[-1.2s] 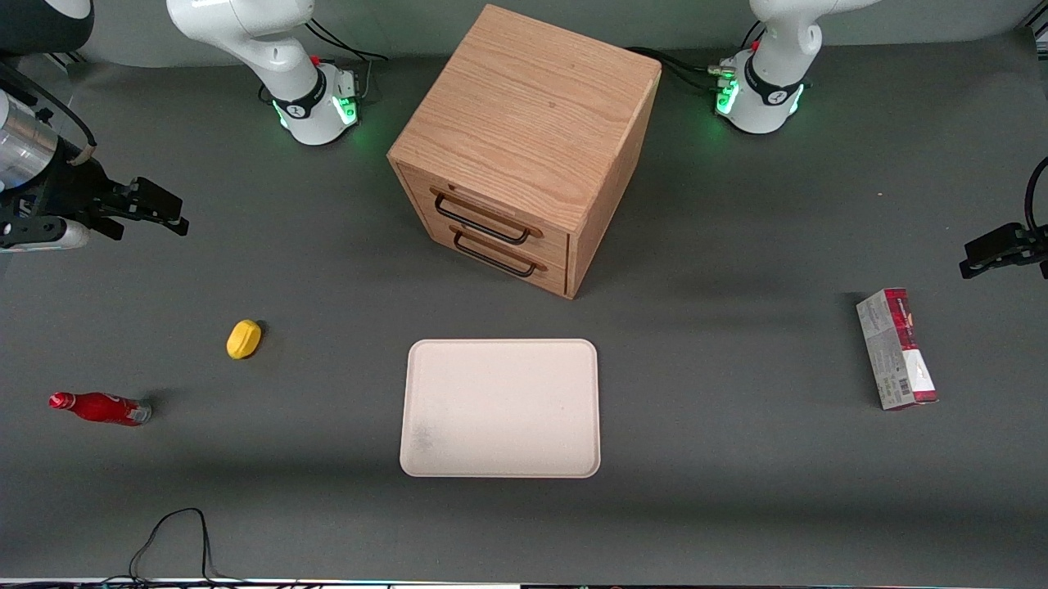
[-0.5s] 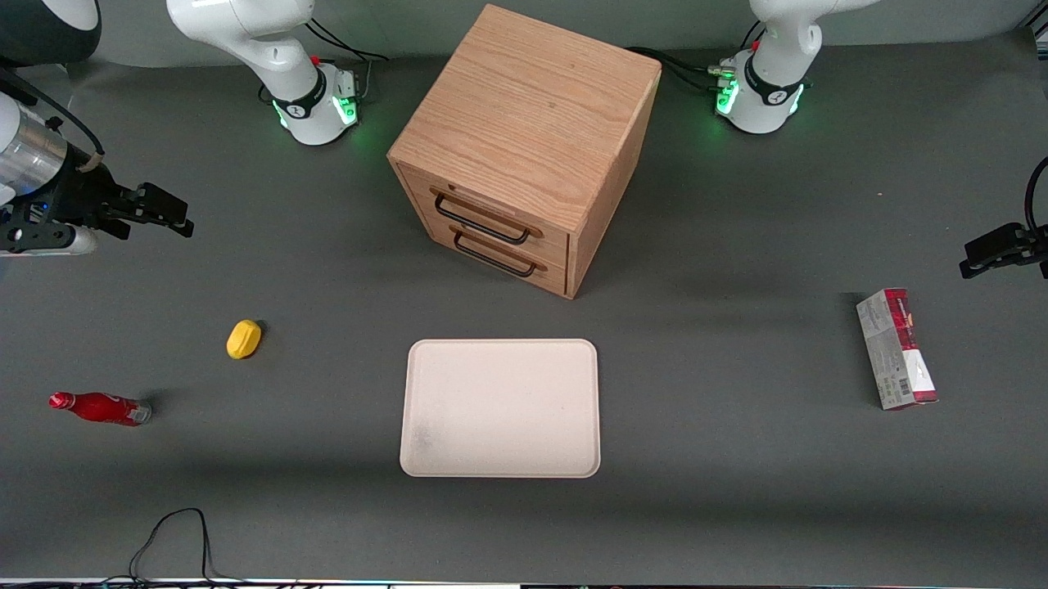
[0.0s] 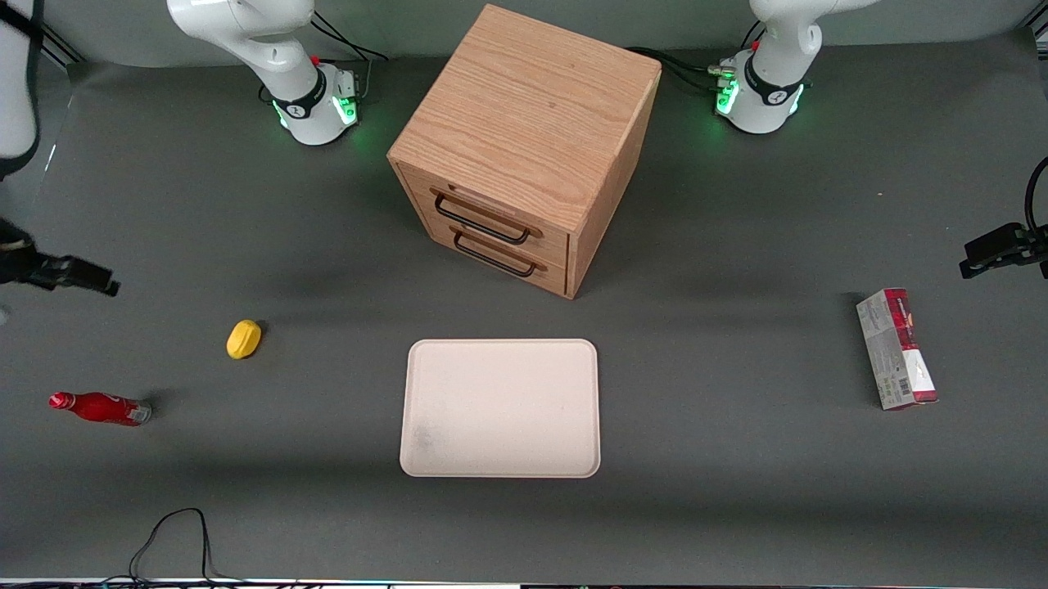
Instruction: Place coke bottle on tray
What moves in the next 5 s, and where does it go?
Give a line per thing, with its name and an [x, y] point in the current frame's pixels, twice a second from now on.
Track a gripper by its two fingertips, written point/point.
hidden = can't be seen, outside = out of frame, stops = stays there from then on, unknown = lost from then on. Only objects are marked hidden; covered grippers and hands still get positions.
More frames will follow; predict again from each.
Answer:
red coke bottle: [103, 409] [103, 409] [103, 409] [103, 409] [108, 410] [104, 411] [150, 391] [205, 368] [260, 345] [335, 377] [401, 410]
gripper: [57, 286]/[114, 292] [7, 352]/[63, 352] [45, 391]/[95, 390] [47, 398]/[96, 398] [78, 407]/[101, 406] [77, 407]/[96, 407] [65, 407]/[84, 407] [61, 358]/[84, 359] [218, 330]/[242, 333] [343, 380]/[364, 382] [382, 405]/[401, 406]

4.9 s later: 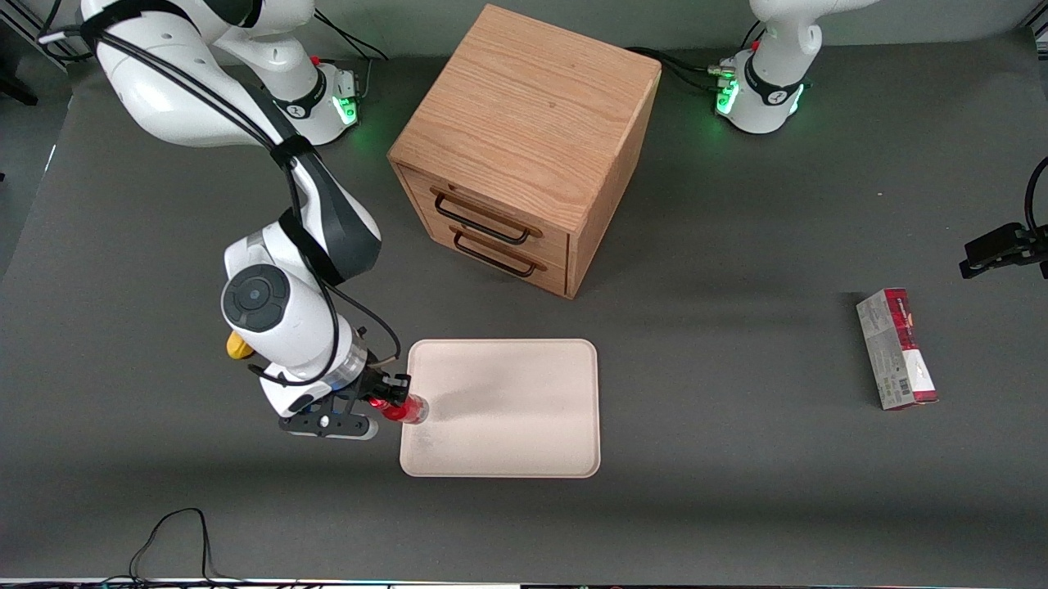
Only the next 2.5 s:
red coke bottle: [399, 407] [410, 422] stops
gripper: [379, 401]/[398, 402] [389, 416]/[408, 417] [393, 419]/[411, 420] [384, 419]/[421, 420] [325, 412]/[380, 412] [166, 340]/[229, 329]

